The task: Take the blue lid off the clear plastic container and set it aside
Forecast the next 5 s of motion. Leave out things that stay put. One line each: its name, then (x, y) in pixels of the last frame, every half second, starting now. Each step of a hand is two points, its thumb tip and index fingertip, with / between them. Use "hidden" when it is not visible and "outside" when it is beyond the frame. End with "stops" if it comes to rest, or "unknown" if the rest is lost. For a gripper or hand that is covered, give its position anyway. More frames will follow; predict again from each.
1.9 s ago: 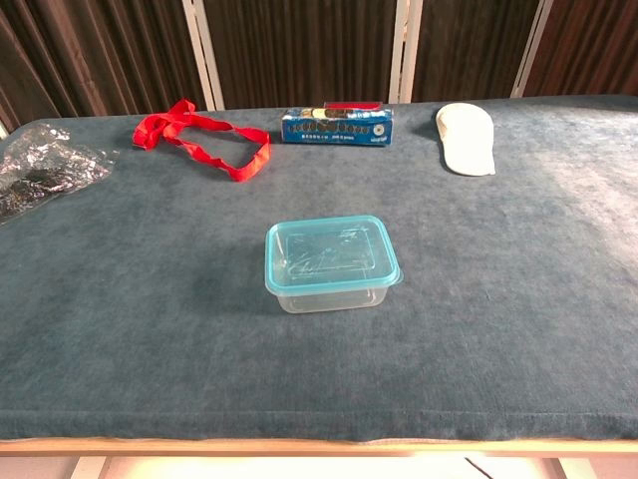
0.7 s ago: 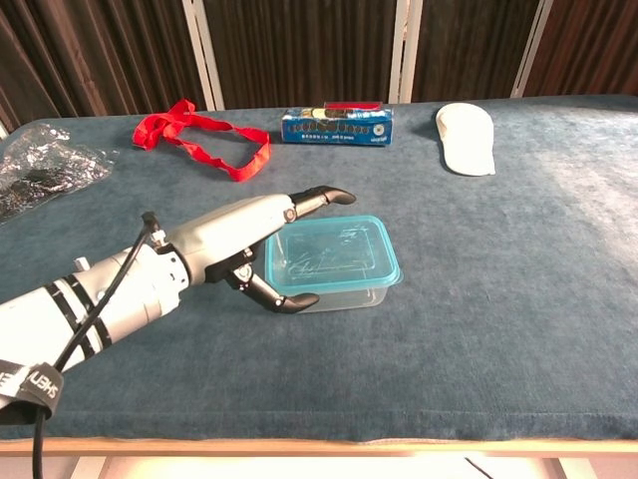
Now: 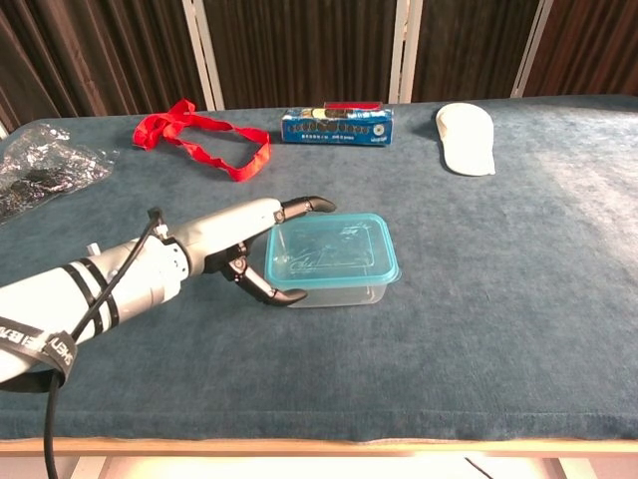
blue plastic lid: (331, 250) (336, 252) (353, 262) (352, 263) (355, 263) (352, 263) stops
clear plastic container: (331, 262) (336, 264) (352, 272) stops
left robot hand: (306, 293)/(335, 209) (305, 297)/(332, 210) (322, 311)/(350, 213) (321, 312)/(349, 214) (323, 313)/(351, 214) (320, 312)/(348, 215) (320, 313)/(347, 215) stops
right robot hand: outside outside (636, 244)/(606, 186) (528, 278)/(498, 224) (445, 304)/(420, 254) (416, 304)/(401, 265) (404, 302)/(394, 266) (405, 303)/(395, 268) (407, 301)/(396, 266) (408, 296)/(397, 259) (405, 287)/(395, 248)

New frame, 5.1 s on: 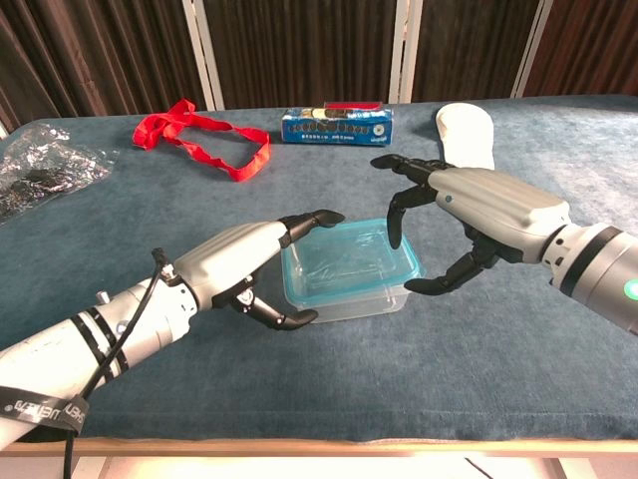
blue plastic lid: (349, 260) (346, 255) (347, 253) (347, 250) (349, 239) (349, 227) (348, 228) (353, 202) (409, 156) (524, 144) (547, 206)
clear plastic container: (349, 272) (350, 270) (349, 268) (348, 264) (349, 259) (353, 257) (359, 266) (369, 290) stops
left robot hand: (317, 313)/(344, 219) (311, 314)/(340, 222) (305, 313)/(337, 220) (302, 312)/(334, 220) (297, 312)/(331, 218) (293, 310)/(328, 217) (290, 306)/(325, 212) (282, 285)/(316, 188) (237, 250)/(269, 150) (115, 205)/(140, 100) (38, 203)/(52, 103)
right robot hand: (405, 285)/(395, 246) (397, 262)/(384, 226) (396, 262)/(382, 228) (397, 259)/(382, 229) (396, 238)/(384, 214) (391, 211)/(384, 208) (388, 205)/(383, 203) (397, 178)/(390, 175) (447, 132)/(440, 129) (559, 123)/(550, 119) (590, 180)/(567, 167)

